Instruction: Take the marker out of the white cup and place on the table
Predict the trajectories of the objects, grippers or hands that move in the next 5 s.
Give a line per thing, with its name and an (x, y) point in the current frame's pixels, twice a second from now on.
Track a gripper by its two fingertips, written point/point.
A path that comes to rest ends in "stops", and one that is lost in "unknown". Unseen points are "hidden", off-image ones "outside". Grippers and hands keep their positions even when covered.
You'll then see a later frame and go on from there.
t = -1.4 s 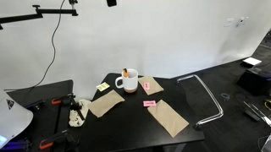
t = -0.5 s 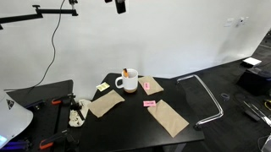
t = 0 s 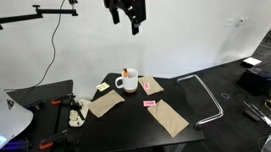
gripper: (136, 33)/(118, 24) (139, 43)/(119, 36) (135, 46)/(115, 43) (132, 48)/(112, 46) (132, 49)/(113, 48) (133, 50)/(115, 55) (129, 54)/(114, 61) (127, 58)/(113, 65) (127, 59)/(114, 66) (128, 62)/(118, 69) (130, 62)/(122, 68)

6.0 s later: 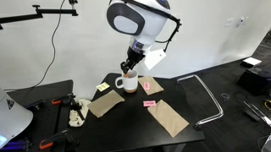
orange marker: (129, 78) (129, 78) (129, 78) (129, 78) (129, 78) (129, 78) (130, 78) (130, 76) (130, 67) (126, 53) (126, 41)
gripper: (131, 69)/(125, 73) (130, 71)/(126, 74) (130, 72)/(126, 75) (129, 74)/(125, 76) (129, 75)/(125, 78) (128, 76)/(125, 79) (128, 77)/(126, 78) (130, 74)/(129, 75) (130, 65)/(129, 66) (123, 48)/(122, 49) (125, 36)/(123, 37)

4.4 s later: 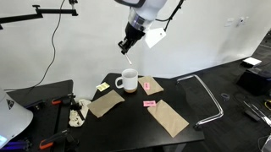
orange marker: (126, 55) (125, 42) (131, 42) (152, 44) (157, 54) (161, 65) (164, 75) (167, 85) (170, 91) (170, 94) (170, 96)
gripper: (125, 52)/(124, 53) (124, 37)/(122, 38) (131, 37)/(128, 38) (152, 39)/(149, 40) (162, 52)/(159, 53) (164, 62)/(162, 63) (163, 72)/(161, 73) (167, 81)/(165, 82) (169, 87)/(167, 88) (169, 89)/(167, 90) (173, 87)/(163, 90)

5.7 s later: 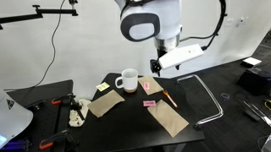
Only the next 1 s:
gripper: (176, 68)/(160, 75) (172, 47)/(152, 54) (168, 42)/(148, 48)

